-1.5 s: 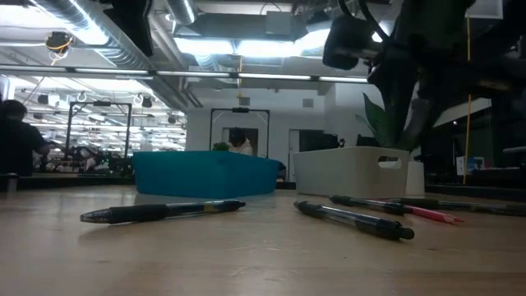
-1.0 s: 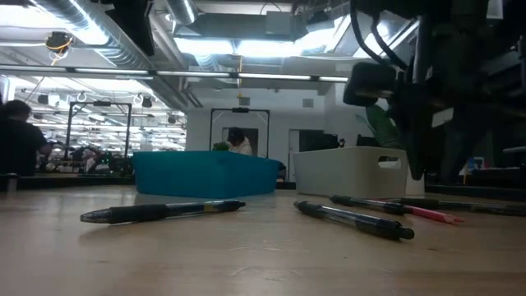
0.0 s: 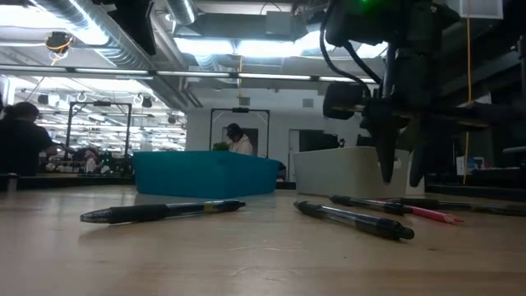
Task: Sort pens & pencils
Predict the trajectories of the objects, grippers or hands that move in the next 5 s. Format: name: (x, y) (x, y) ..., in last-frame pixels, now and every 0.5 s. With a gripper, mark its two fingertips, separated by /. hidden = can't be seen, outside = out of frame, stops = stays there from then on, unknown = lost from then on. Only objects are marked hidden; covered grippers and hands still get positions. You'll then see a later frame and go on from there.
red pencil: (417, 210) (417, 210) (417, 210) (417, 210) (417, 210) (419, 210) (416, 210) (427, 211) (439, 211) (450, 211) (454, 212)
robot's right gripper: (385, 186)/(409, 190) (377, 202)/(401, 206) (392, 203)/(416, 205) (389, 203)/(412, 205) (387, 212)/(410, 214) (390, 213)/(410, 214) (396, 213)/(400, 214) (390, 211)/(393, 211) (396, 207)/(396, 208) (401, 197)/(402, 197) (408, 197)/(419, 197)

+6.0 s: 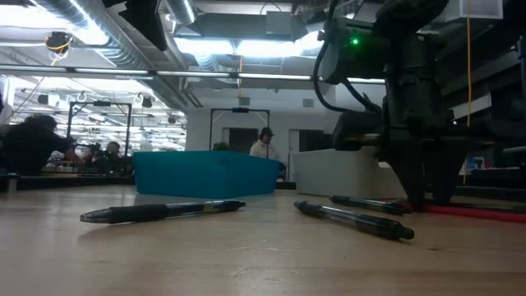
red pencil: (462, 212) (449, 213) (446, 213) (432, 193) (376, 138) (293, 108) (255, 114) (229, 127) (224, 136) hidden hidden
robot's left gripper: (164, 49)/(164, 51) (164, 49)/(164, 51) (164, 49)/(164, 51) (164, 49)/(164, 51) (165, 49)/(165, 50) (152, 49)/(152, 51) (138, 46)/(139, 48) (122, 63)/(122, 66) (125, 63)/(125, 65) (127, 62)/(127, 65) (131, 62)/(131, 64)
robot's right gripper: (422, 220)/(442, 221) (430, 221)/(433, 221) (424, 219)/(429, 219) (403, 201)/(408, 201) (366, 144)/(371, 144) (290, 111)/(294, 112) (224, 129)/(225, 130) (219, 122)/(221, 123) (223, 132)/(225, 133) (218, 150)/(220, 151) (220, 151)/(222, 152)

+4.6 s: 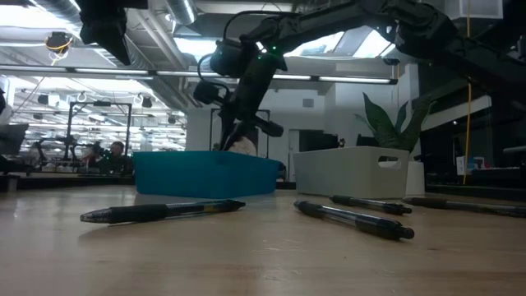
robot's left gripper: (128, 62)/(127, 65) (132, 61)/(131, 64) (132, 61)/(131, 64) (132, 61)/(131, 64) (131, 62)/(131, 64) (131, 62)/(131, 64) (129, 61)/(129, 64) (105, 62)/(105, 64) (93, 84)/(92, 84) (78, 93)/(75, 92) (78, 90)/(75, 89)
robot's right gripper: (219, 151)/(221, 151) (220, 151)/(222, 152) (218, 165)/(220, 166) (215, 163)/(217, 163) (205, 157)/(207, 158) (202, 153)/(211, 159) (194, 137)/(204, 146) (232, 72)/(242, 80) (304, 2)/(315, 10) (429, 86)/(442, 87) (503, 151)/(512, 144)

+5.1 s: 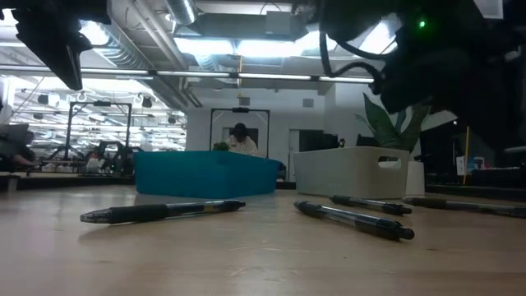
black pen: (468, 206) (468, 206) (468, 206) (468, 206) (468, 207) (470, 207) (470, 206) (469, 204) (467, 193) (454, 126) (407, 111)
robot's right gripper: (502, 152)/(511, 145) (493, 193)/(501, 185) (456, 180)/(465, 174) (462, 140)/(471, 138) (459, 181)/(468, 180) (466, 202)/(475, 201) (467, 221)/(477, 220) (465, 219)/(468, 219) (464, 208)/(466, 208) (458, 143)/(461, 143) (409, 103)/(411, 103)

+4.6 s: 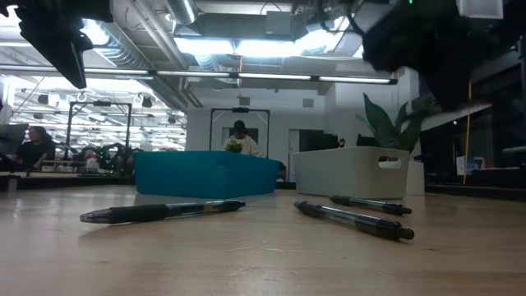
black pen: (451, 108) (391, 112) (354, 124) hidden hidden hidden hidden hidden hidden hidden hidden
robot's left gripper: (82, 89)/(79, 87) (86, 88)/(83, 87) (87, 88)/(84, 87) (95, 93)/(93, 93) (98, 95)/(96, 95) (100, 95)/(98, 95) stops
robot's right gripper: (453, 118)/(455, 118) (396, 109)/(398, 109) (351, 127)/(353, 127) (349, 149)/(351, 149) (346, 169)/(348, 170) (340, 168)/(349, 170) (353, 133)/(363, 136) (348, 73)/(359, 79) (336, 151)/(355, 156) (333, 173)/(352, 175) (344, 197)/(362, 197)

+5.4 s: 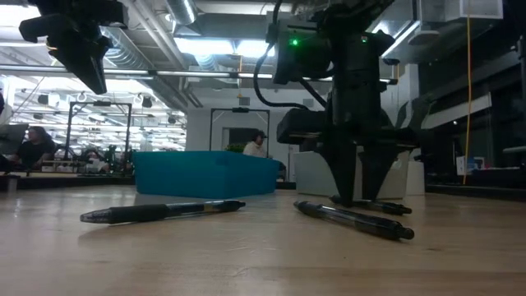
black pen: (371, 205) (375, 203) (387, 176) (389, 121) (373, 80) (348, 104) (347, 125) (349, 141) hidden hidden hidden
robot's right gripper: (346, 213)/(364, 214) (354, 214)/(358, 214) (364, 192)/(368, 192) (382, 116)/(386, 116) (364, 88)/(367, 88) (340, 111)/(342, 111) (346, 126)/(348, 126) (345, 156)/(347, 156) (343, 178)/(346, 178) (339, 175)/(350, 173) (333, 118)/(345, 118)

